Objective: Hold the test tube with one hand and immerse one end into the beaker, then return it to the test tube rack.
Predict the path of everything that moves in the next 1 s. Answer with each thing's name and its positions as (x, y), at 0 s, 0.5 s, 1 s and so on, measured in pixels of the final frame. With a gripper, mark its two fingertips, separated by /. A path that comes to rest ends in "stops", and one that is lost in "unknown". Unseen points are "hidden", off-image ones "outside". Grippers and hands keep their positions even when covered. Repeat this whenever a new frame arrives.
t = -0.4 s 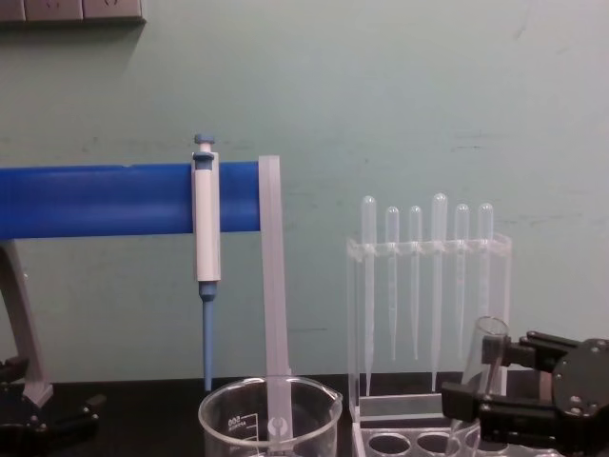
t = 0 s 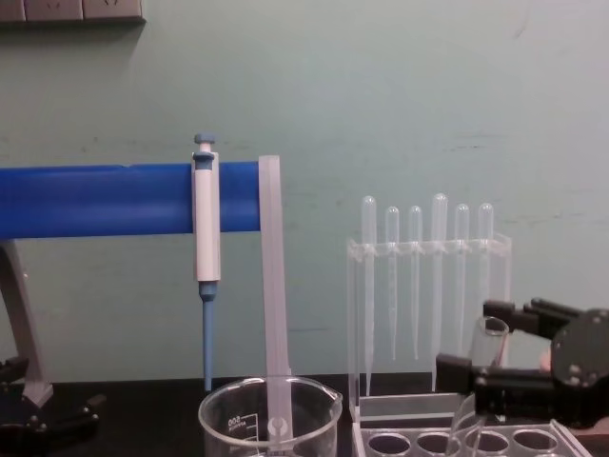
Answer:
robot's right gripper: (444, 378)/(488, 320) (474, 283)/(530, 229) (592, 253)/outside

